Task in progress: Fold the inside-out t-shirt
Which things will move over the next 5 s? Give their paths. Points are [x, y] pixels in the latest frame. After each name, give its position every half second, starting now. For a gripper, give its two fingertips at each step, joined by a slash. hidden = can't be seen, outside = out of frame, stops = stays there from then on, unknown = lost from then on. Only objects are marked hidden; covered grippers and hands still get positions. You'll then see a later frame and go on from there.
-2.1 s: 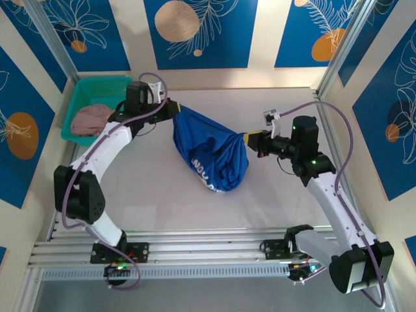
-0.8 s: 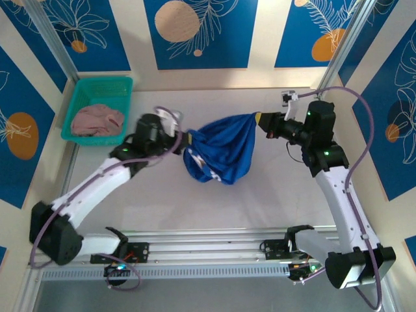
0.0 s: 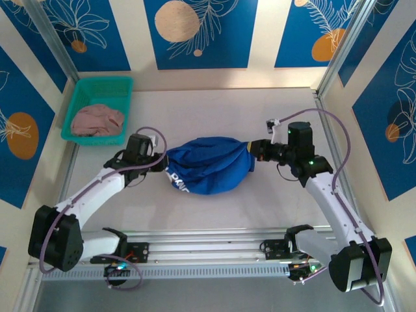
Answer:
robot's left gripper: [157, 160]/[165, 160] [176, 170]/[188, 173] [182, 168]/[194, 174] [190, 173]/[203, 182] [199, 175]/[205, 180] [203, 175]/[203, 175] [204, 143]/[204, 143] [202, 143]/[202, 143] [181, 116]/[181, 116] [188, 124]/[188, 124] [188, 125]/[188, 125]
robot's right gripper: [249, 145]/[249, 145] [245, 149]/[245, 149] [245, 150]/[245, 150] [244, 150]/[245, 150] [244, 150]/[245, 150] [247, 144]/[247, 144] [236, 139]/[251, 137] [228, 168]/[229, 168] [258, 140]/[262, 140] [221, 157]/[233, 147] [205, 163]/[217, 148]

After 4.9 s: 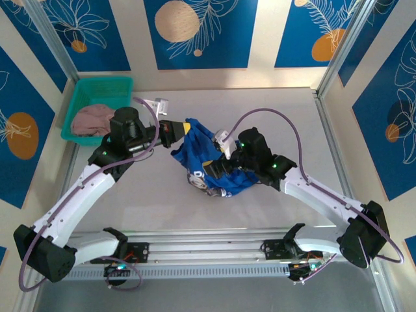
blue t-shirt: [212, 162] [213, 162] [221, 169] [221, 169] [221, 170] [217, 172] [214, 171] [216, 171] stops
robot's left gripper: [188, 125]/[188, 125] [187, 126]/[187, 126] [167, 135]/[182, 139] [203, 156]/[211, 162] [211, 146]/[211, 146] [209, 143]/[209, 143] [203, 143]/[203, 143] [180, 142]/[187, 144] [199, 146]/[207, 155] [215, 151]/[215, 151] [210, 138]/[210, 138]
robot's right gripper: [205, 163]/[217, 148] [213, 150]/[216, 147] [216, 137]/[216, 136] [218, 137]/[218, 137] [227, 140]/[242, 138] [219, 166]/[228, 163] [219, 153]/[219, 153] [220, 145]/[220, 145] [221, 146]/[221, 146] [225, 147]/[225, 147] [240, 135]/[248, 134]

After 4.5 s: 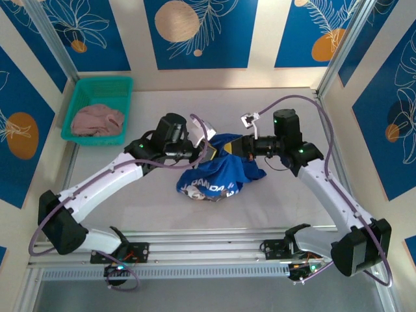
robot's left gripper: [215, 151]/[215, 151] [211, 137]/[211, 137] [210, 137]/[210, 137] [199, 133]/[199, 133] [187, 138]/[194, 141] [205, 149]/[210, 154] [214, 146]/[218, 148] [215, 140]/[215, 140] [212, 139]/[212, 139] [211, 137]/[211, 137] [197, 135]/[199, 136]
robot's right gripper: [225, 146]/[225, 146] [240, 136]/[248, 134] [215, 160]/[223, 154] [224, 147]/[225, 147] [221, 152]/[221, 151] [220, 153]/[221, 153] [221, 153]/[221, 153] [229, 150]/[229, 150] [236, 143]/[243, 139] [208, 157]/[215, 150] [214, 146]/[214, 146]

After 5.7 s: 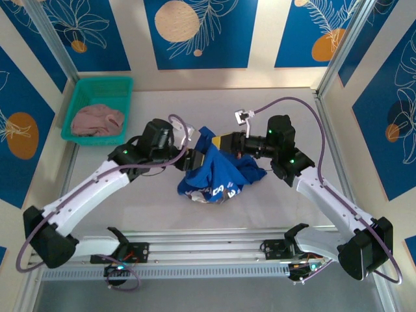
robot's left gripper: [192, 153]/[203, 158] [206, 151]/[206, 151] [198, 144]/[203, 149] [177, 141]/[191, 150] [201, 151]/[208, 159] [206, 153]/[211, 158] [202, 145]/[202, 145] [199, 139]/[199, 139] stops
robot's right gripper: [214, 139]/[214, 139] [230, 139]/[230, 139] [225, 142]/[225, 142] [224, 141]/[224, 141] [223, 143]/[223, 142] [224, 143]/[224, 143] [229, 145]/[229, 145] [229, 146]/[233, 144] [219, 164]/[226, 154] [211, 154]/[219, 146] [230, 142]/[231, 141]

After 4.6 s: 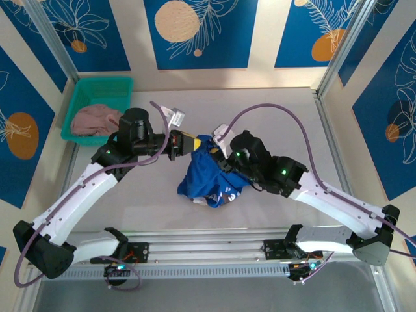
blue t-shirt: [214, 173] [218, 170] [219, 174] [219, 174] [219, 173] [219, 173] [219, 173] [222, 176] [224, 181] stops
robot's left gripper: [200, 141]/[200, 141] [195, 140]/[195, 140] [185, 145]/[194, 151] [190, 147]/[202, 155] [189, 148]/[189, 148] [185, 142]/[185, 142] [183, 152]/[183, 152] [196, 191]/[196, 191] [208, 208]/[216, 215] [178, 173]/[190, 172] [192, 180]/[197, 179]
robot's right gripper: [214, 149]/[220, 144] [232, 141]/[232, 141] [217, 145]/[218, 144] [216, 144]/[217, 144] [226, 141]/[226, 141] [234, 139]/[234, 139] [235, 147]/[237, 146] [245, 173]/[246, 173] [254, 193]/[263, 193] [227, 157]/[240, 157] [218, 156]/[222, 156]

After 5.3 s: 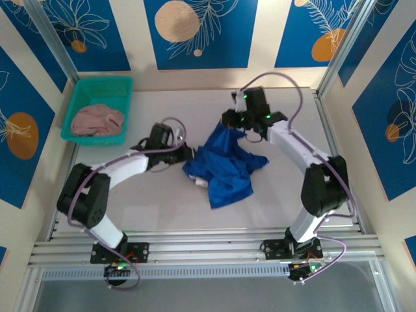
blue t-shirt: [224, 168] [214, 157] [209, 153] [209, 153] [211, 159] [213, 165] [215, 169] stops
robot's left gripper: [193, 155]/[193, 155] [177, 134]/[182, 135] [171, 165]/[186, 165] [165, 170]/[181, 171] [183, 175]/[183, 175] [178, 148]/[178, 148] [183, 146]/[183, 146] [182, 148]/[182, 148] [158, 146]/[171, 149] [179, 171]/[192, 177] [199, 152]/[199, 152]
robot's right gripper: [223, 119]/[223, 119] [249, 123]/[256, 121] [234, 167]/[246, 167] [197, 159]/[207, 156] [226, 138]/[226, 138] [245, 154]/[246, 154] [223, 166]/[235, 156] [202, 177]/[206, 171] [208, 156]/[208, 156] [209, 150]/[209, 150] [231, 145]/[233, 145]

